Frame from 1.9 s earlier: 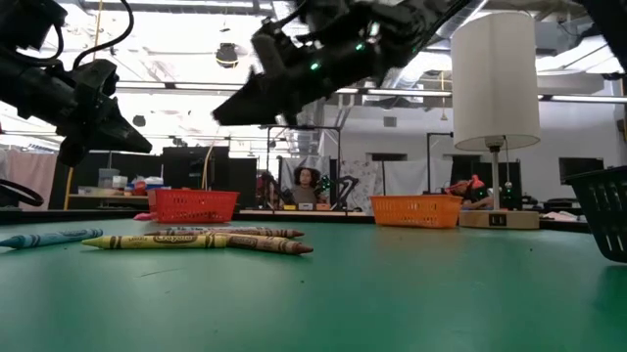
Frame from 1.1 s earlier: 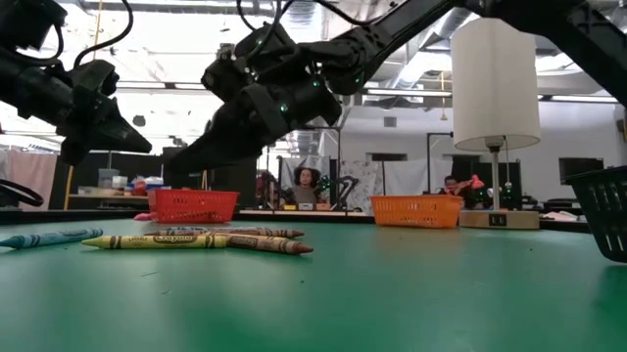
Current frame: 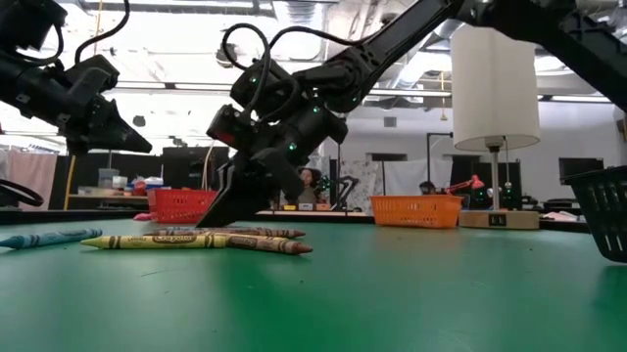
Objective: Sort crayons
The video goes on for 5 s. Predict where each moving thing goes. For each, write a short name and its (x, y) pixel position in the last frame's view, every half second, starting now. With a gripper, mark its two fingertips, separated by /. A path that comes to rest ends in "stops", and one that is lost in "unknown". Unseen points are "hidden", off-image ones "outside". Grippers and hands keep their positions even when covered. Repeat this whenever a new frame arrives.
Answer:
green crayon: hidden hidden (209, 206) (273, 200) (337, 195) (402, 189) hidden hidden hidden hidden hidden
robot's right gripper: (201, 233)/(199, 232) (217, 244)/(215, 243) (214, 206)/(214, 206) (280, 148)/(280, 148) (362, 157)/(362, 157) (411, 178)/(411, 178) (428, 186)/(429, 186) (425, 189)/(433, 185) (393, 127)/(401, 127) (346, 20)/(348, 29) (303, 45)/(307, 58)

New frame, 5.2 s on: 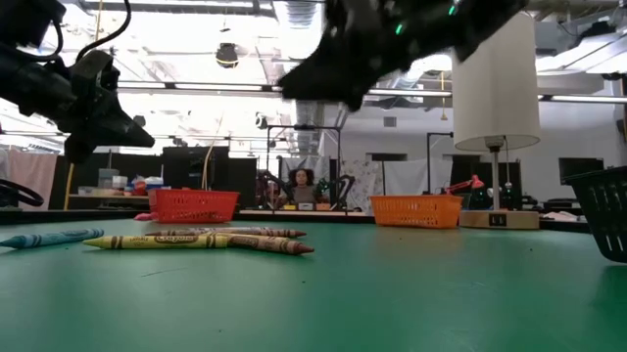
reddish-brown crayon: (258, 233) (258, 233) (265, 234) (268, 234) (268, 234) (252, 177) (243, 127) (234, 111) (220, 116) (210, 133) (206, 164)
teal crayon: (202, 231) (202, 231) (202, 231) (202, 231) (200, 228) (187, 225) (177, 223) (174, 222) stops
gray-wrapped crayon: (231, 231) (231, 231) (231, 231) (234, 231) (234, 230) (222, 226) (212, 224) (209, 223) stops
robot's right gripper: (279, 83)/(282, 93) (257, 173)/(260, 180) (269, 220)/(273, 223) (297, 251)/(299, 249) (304, 255)/(304, 255) (275, 190)/(275, 190) (248, 124)/(248, 124) (255, 100)/(255, 101) (240, 107)/(240, 107) (212, 128)/(212, 128) (214, 165)/(214, 165)

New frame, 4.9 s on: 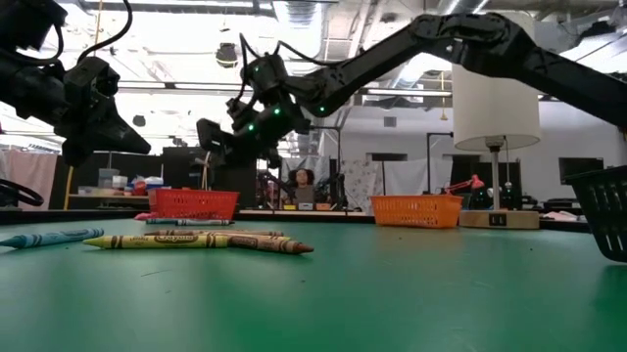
robot's left gripper: (148, 149)/(148, 149) (148, 149)/(148, 149) (148, 149)/(148, 149) (149, 148)/(149, 148) (160, 131)/(160, 131) (132, 145)/(132, 145) (141, 172)/(141, 172) (131, 185)/(131, 185) (131, 206)/(131, 206) (177, 208)/(177, 208) (171, 191)/(171, 191)
robot's right gripper: (213, 163)/(213, 163) (216, 169)/(224, 171) (195, 146)/(196, 146) (213, 64)/(213, 64) outside outside outside outside outside outside outside

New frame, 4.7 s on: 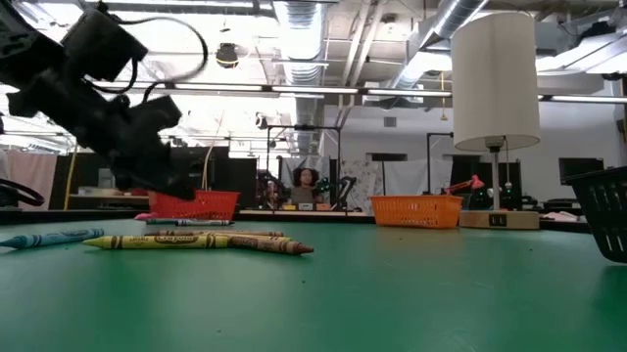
teal crayon: (172, 221) (172, 221) (172, 221) (174, 221) (184, 222) (200, 223) stops
gray-wrapped crayon: (206, 222) (206, 222) (206, 222) (206, 222) (214, 223) (246, 225) (273, 226) (289, 227) stops
robot's left gripper: (190, 197)/(190, 197) (156, 195)/(156, 195) (138, 198)/(138, 198) (147, 215)/(147, 215) (194, 206)/(194, 206) (240, 70)/(240, 70) (204, 50)/(204, 50) (158, 16)/(158, 16) (151, 12)/(151, 12) (149, 16)/(149, 16) (149, 19)/(149, 19)
robot's right gripper: outside outside outside outside outside outside (314, 25)/(314, 25) (261, 59)/(261, 59) (204, 144)/(218, 147) (188, 194)/(206, 193) (206, 227)/(223, 226)

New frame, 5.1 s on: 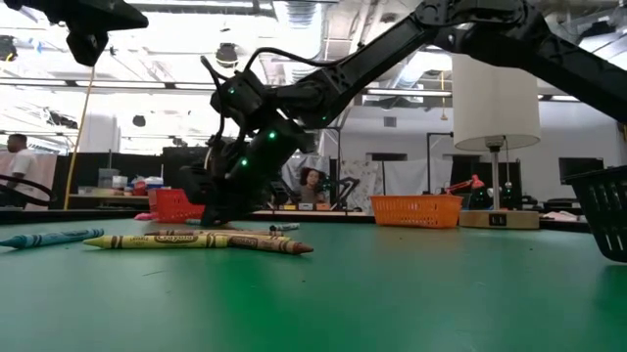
teal crayon: (202, 222) (208, 223) (236, 152) (313, 89) (384, 98) (422, 144) (424, 172) hidden hidden hidden hidden
robot's left gripper: (148, 20)/(148, 20) (148, 23)/(148, 23) (149, 23)/(149, 23) (149, 21)/(149, 21) (146, 19)/(146, 19) (146, 21)/(146, 21) (146, 24)/(146, 24) (146, 30)/(146, 30) (147, 31)/(147, 31) stops
robot's right gripper: (211, 229)/(224, 228) (215, 232)/(216, 232) (235, 154)/(236, 154) (321, 81)/(321, 81) (397, 83)/(397, 84) (424, 139)/(424, 139) (430, 174)/(430, 174) (418, 190)/(420, 190) (409, 185)/(416, 187) (357, 118)/(362, 122) (341, 91)/(346, 97)

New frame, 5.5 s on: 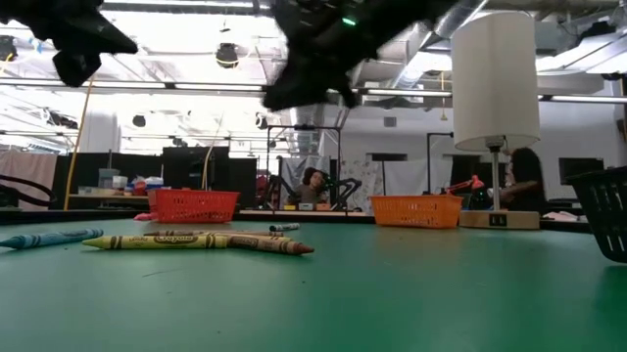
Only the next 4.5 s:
robot's left gripper: (137, 48)/(137, 48) (120, 80)/(120, 80) (104, 97)/(104, 97) (102, 99)/(102, 99) (102, 99)/(102, 99) (99, 104)/(99, 104) (100, 105)/(100, 104) (99, 110)/(99, 105) stops
robot's right gripper: (263, 105)/(271, 110) (111, 48)/(122, 56) (54, 121)/(70, 125) (89, 147)/(108, 151) (48, 165)/(73, 172) outside/(19, 168) outside/(48, 206) (47, 195)/(111, 229) (60, 200)/(123, 229) (30, 128)/(45, 137)

